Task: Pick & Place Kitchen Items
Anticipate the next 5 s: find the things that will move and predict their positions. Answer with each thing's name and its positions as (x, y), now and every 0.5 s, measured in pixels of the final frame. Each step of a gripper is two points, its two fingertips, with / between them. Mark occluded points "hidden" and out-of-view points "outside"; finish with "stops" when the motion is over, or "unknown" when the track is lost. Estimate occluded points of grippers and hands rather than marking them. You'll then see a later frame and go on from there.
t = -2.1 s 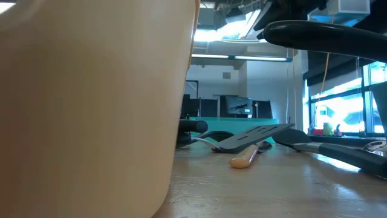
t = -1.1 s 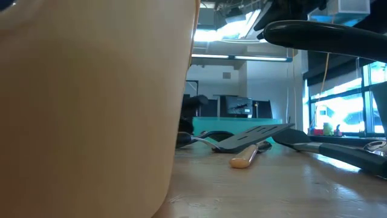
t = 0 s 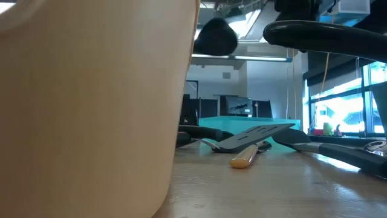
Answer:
black serving spoon: (187, 42) (189, 39) (190, 39) (192, 38) (194, 33) (198, 24) (206, 20) (221, 22) (249, 16) (288, 4) hidden
left gripper: (178, 46)/(171, 46) (180, 44)/(173, 44) (178, 42)/(171, 42) (174, 40)/(167, 40) (172, 31)/(165, 31) (172, 20)/(164, 20) (172, 15)/(163, 15) outside outside outside outside
right gripper: (279, 41)/(301, 50) (277, 36)/(299, 45) (256, 24)/(277, 30) (224, 8)/(246, 10) (207, 4)/(222, 2) (198, 15)/(206, 10) (195, 28)/(200, 25) (202, 32)/(207, 29) (219, 26)/(226, 23) (251, 10)/(258, 8) outside

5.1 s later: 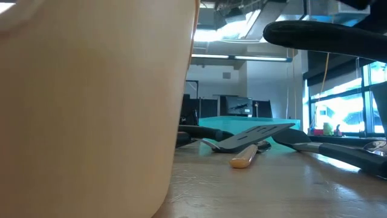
black serving spoon: hidden hidden hidden (363, 12) (366, 16) (357, 59) (359, 62) (363, 60) (368, 56) (365, 60) (364, 62)
utensil with glossy black handle: (357, 44) (357, 44) (357, 44) (357, 44) (360, 49) (360, 56) (361, 59) (365, 63) (369, 67) (369, 77) (366, 79)

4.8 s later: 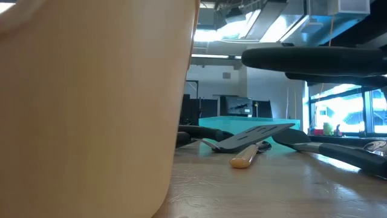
left gripper: outside outside outside outside outside outside outside outside (204, 98)/(172, 100) (206, 114)/(172, 115) (208, 130)/(173, 131)
right gripper: outside outside outside outside outside outside outside (343, 17)/(353, 18) (311, 24)/(315, 32) (293, 26)/(296, 36) (286, 27)/(290, 37)

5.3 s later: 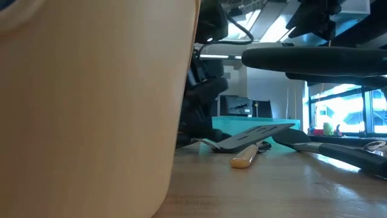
black slotted turner: (198, 138) (193, 138) (187, 138) (187, 138) (187, 138) (190, 137) (192, 125) (202, 113) (215, 104) (224, 101) (232, 105)
utensil with curved black handle: (183, 131) (183, 131) (183, 131) (183, 131) (183, 131) (183, 131) (176, 111) (175, 103) (178, 101) (181, 102) (182, 111)
left gripper: (209, 138)/(174, 138) (202, 139)/(175, 139) (196, 139)/(175, 139) (195, 139)/(176, 139) (193, 142)/(179, 141) (193, 144)/(182, 143) (193, 131)/(184, 130) (212, 116)/(187, 115) (232, 105)/(189, 104) (245, 102)/(189, 102) (257, 104)/(196, 107)

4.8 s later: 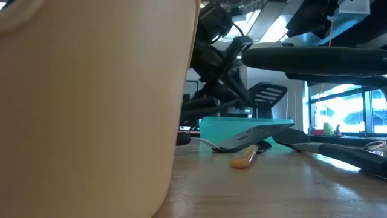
black slotted turner: (229, 104) (238, 105) (241, 85) (238, 56) (233, 25) (233, 5) hidden hidden hidden hidden hidden
utensil with curved black handle: (181, 108) (183, 116) (186, 130) stops
left gripper: (253, 106)/(191, 106) (267, 100)/(204, 109) (264, 83)/(211, 102) (257, 55)/(215, 82) (249, 24)/(216, 56) (239, 6)/(219, 30) (225, 11)/(203, 6) outside outside outside outside
right gripper: (286, 27)/(287, 36) (286, 27)/(287, 36) (287, 27)/(288, 37) (279, 17)/(283, 25) (266, 1)/(273, 6) (247, 1)/(261, 6) outside outside outside outside outside

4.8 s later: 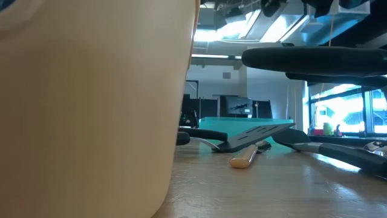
black slotted turner: hidden hidden hidden hidden (223, 9) (235, 47) (242, 71) (245, 73) (242, 70) (241, 69) (238, 66)

